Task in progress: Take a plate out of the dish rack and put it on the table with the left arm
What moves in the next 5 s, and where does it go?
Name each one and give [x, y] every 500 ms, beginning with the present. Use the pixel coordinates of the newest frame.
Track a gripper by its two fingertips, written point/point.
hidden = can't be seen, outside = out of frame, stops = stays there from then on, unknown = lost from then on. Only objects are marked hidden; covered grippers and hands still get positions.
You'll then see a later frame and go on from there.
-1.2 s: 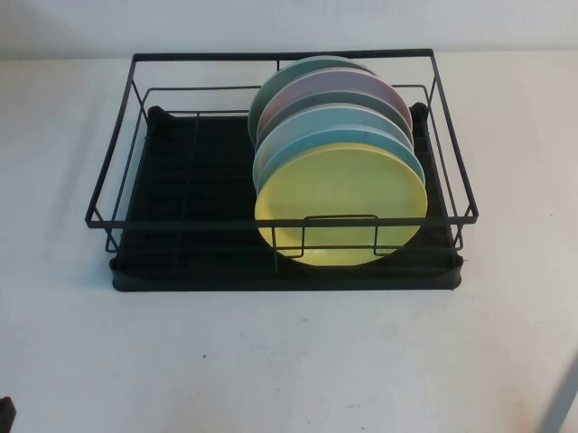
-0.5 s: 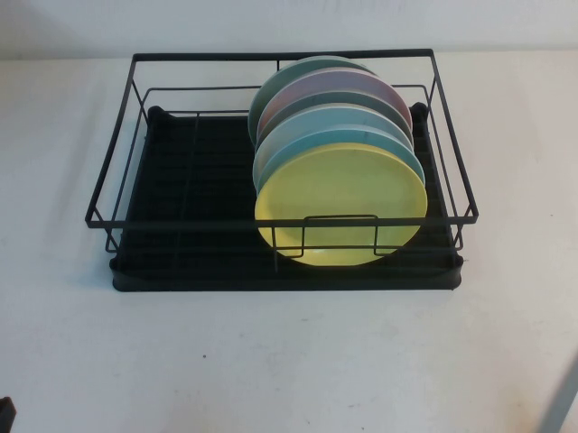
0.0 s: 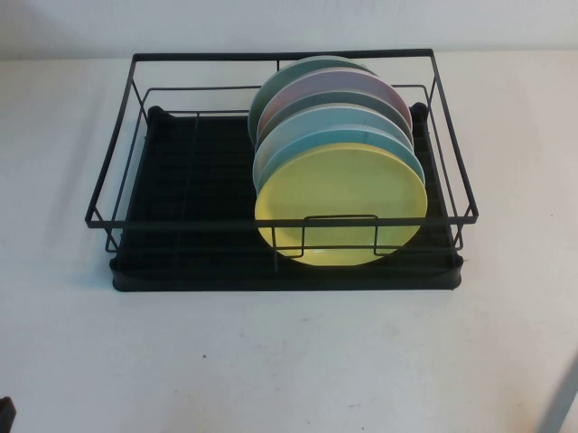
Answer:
yellow plate: [340, 204] [340, 204] [340, 204] [340, 204] [340, 204] [340, 204] [340, 204] [340, 204] [342, 203] [345, 156] [340, 138]
robot's left gripper: [2, 410]/[2, 410] [2, 372]/[2, 372] outside [9, 260]/[9, 260] [118, 102]/[118, 102] [268, 135]/[276, 174] [340, 117]/[350, 165] [346, 141]/[355, 185] [348, 149]/[355, 177] [348, 112]/[350, 120] [325, 24]/[331, 33]

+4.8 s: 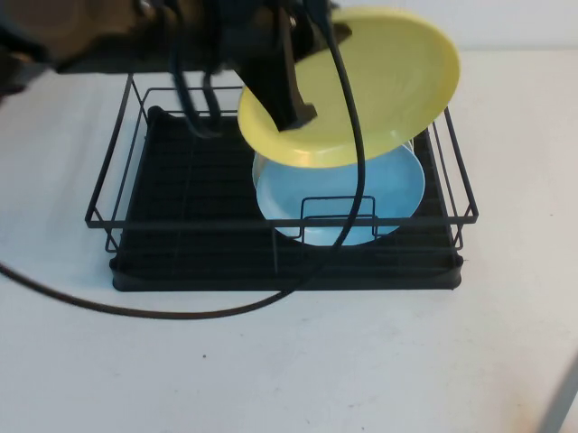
yellow plate: [349, 88] [327, 213] [305, 338] [270, 355] [302, 388] [309, 397] [308, 402] stops
robot's left gripper: [336, 16]/[340, 26] [310, 192]/[317, 197] [264, 343]/[269, 343] [208, 336]/[212, 334] [253, 363]/[269, 360] [239, 347]/[264, 348] [188, 304]/[197, 307] [100, 332]/[101, 332] outside outside outside

